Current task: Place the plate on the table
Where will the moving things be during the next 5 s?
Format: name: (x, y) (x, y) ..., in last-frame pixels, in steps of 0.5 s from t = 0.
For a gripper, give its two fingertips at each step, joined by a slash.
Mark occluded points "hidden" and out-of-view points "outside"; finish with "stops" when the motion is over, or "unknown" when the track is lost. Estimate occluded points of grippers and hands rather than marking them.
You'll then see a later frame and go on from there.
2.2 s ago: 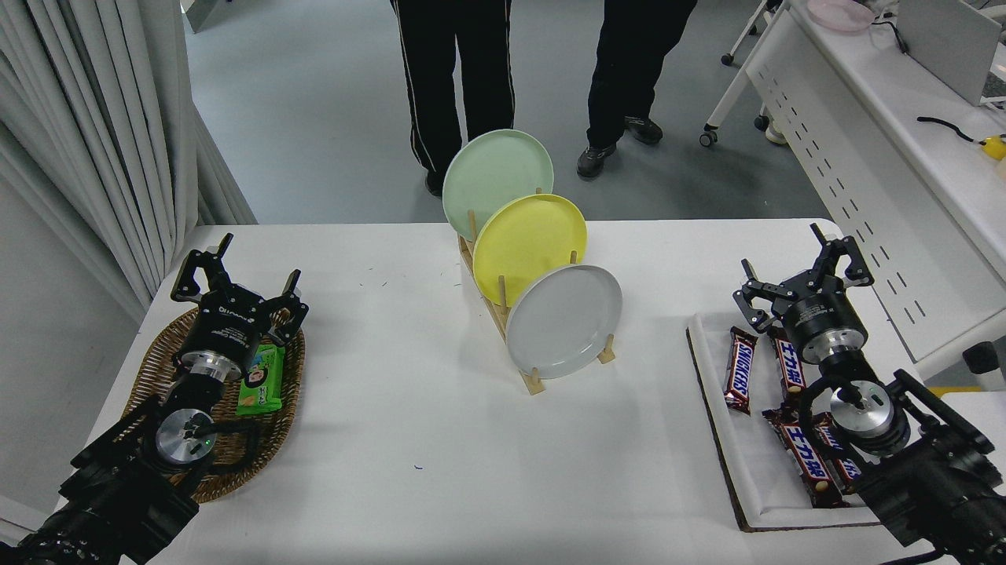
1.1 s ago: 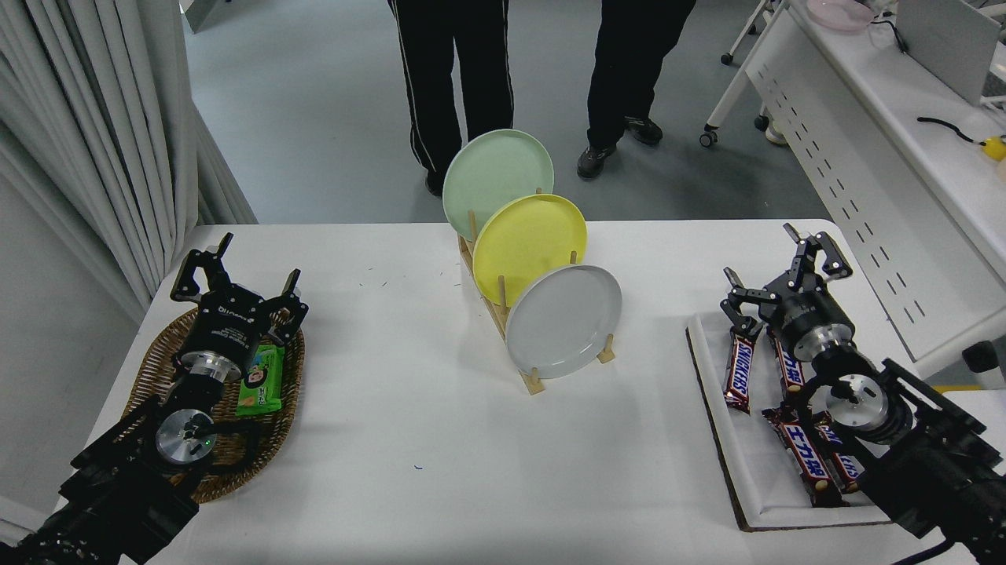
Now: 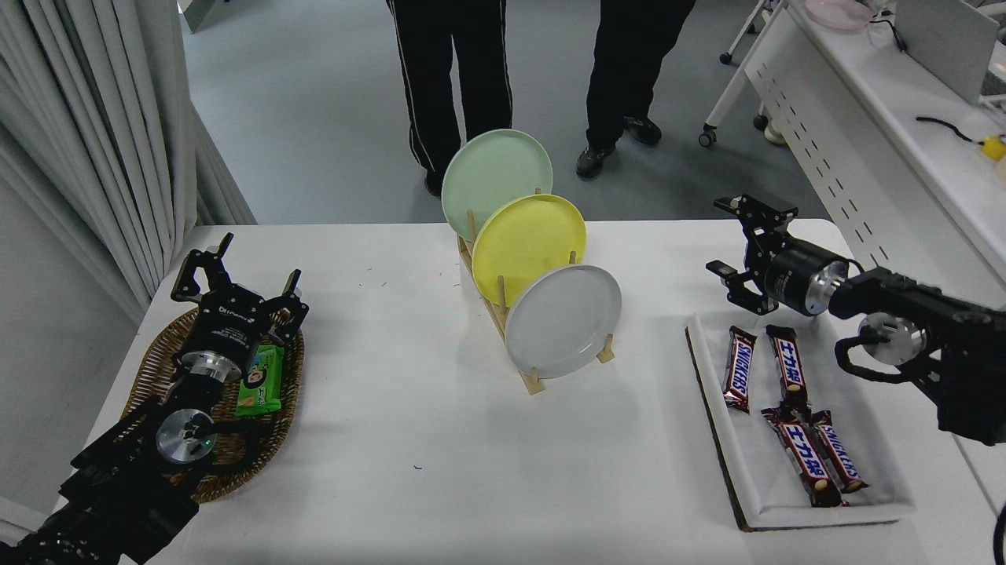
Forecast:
robot's right gripper: (728, 194)/(717, 251) (691, 209)/(696, 269) (644, 228)/(651, 294) (595, 218)/(596, 282) (575, 238)/(583, 299) (548, 242)/(560, 303) (553, 231)/(563, 290) (552, 244)/(558, 285) (551, 244)/(554, 277) (556, 250)/(558, 276) (559, 251)/(561, 267)

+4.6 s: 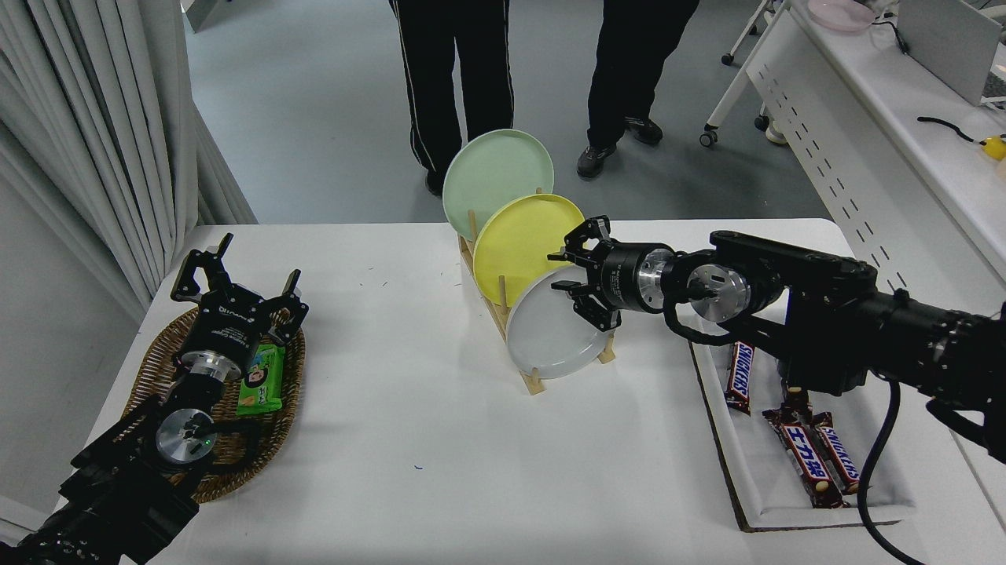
grey round plate: (564, 320) (564, 320) (564, 320) (564, 321) (564, 322) (564, 321) (573, 308) (573, 270) (539, 236) (503, 251) (455, 351)
robot's right gripper: (557, 251)/(560, 275) (560, 251)/(561, 267) (563, 255)/(564, 267) (566, 255)/(566, 264) (567, 254)/(568, 262) (568, 257)/(568, 258) (578, 249)/(578, 249) (595, 194)/(595, 194) (564, 152)/(564, 152) (552, 158)/(552, 158) (495, 272)/(495, 272)

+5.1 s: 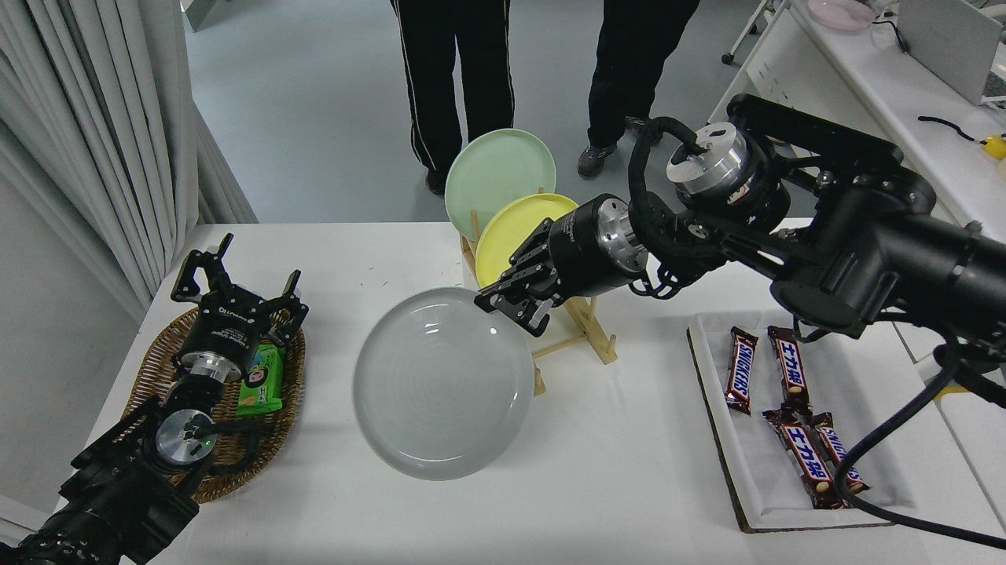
grey round plate: (443, 383) (439, 456) (462, 466) (476, 473) (488, 473) (498, 463) (500, 463) (492, 468) stops
robot's right gripper: (488, 305)/(488, 305) (490, 391)/(490, 391) (518, 415)/(518, 415) (536, 435)/(536, 435) (549, 439)/(549, 439) (555, 429)/(555, 429) (557, 429)/(557, 429) (571, 421)/(542, 438) (518, 414)/(481, 449) (462, 309)/(432, 360) (531, 84)/(496, 148)

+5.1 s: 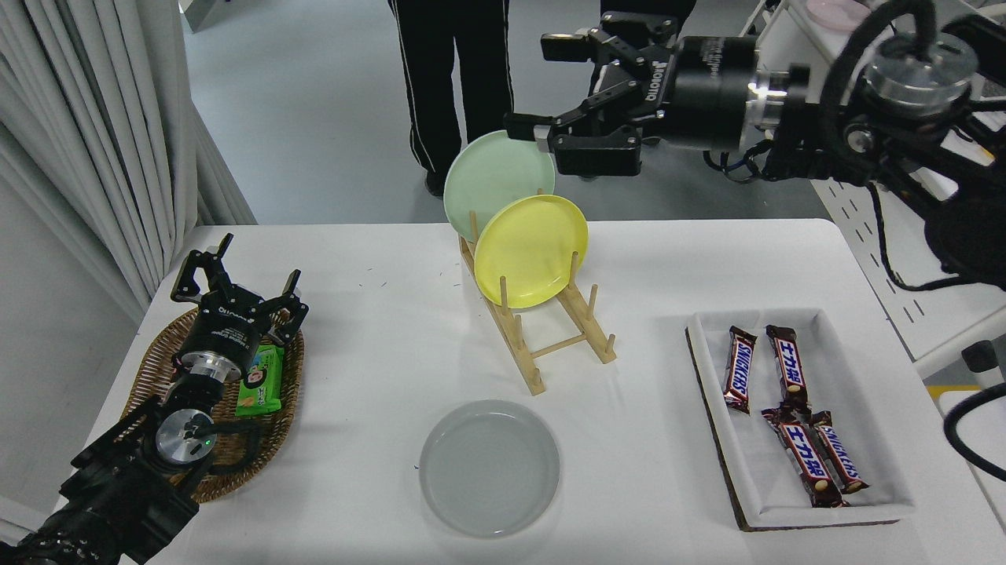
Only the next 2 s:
robot's right gripper: (549, 43)/(511, 112) (693, 49)/(642, 111) (777, 110)/(711, 153) (768, 201)/(705, 234) (781, 242)/(716, 267)

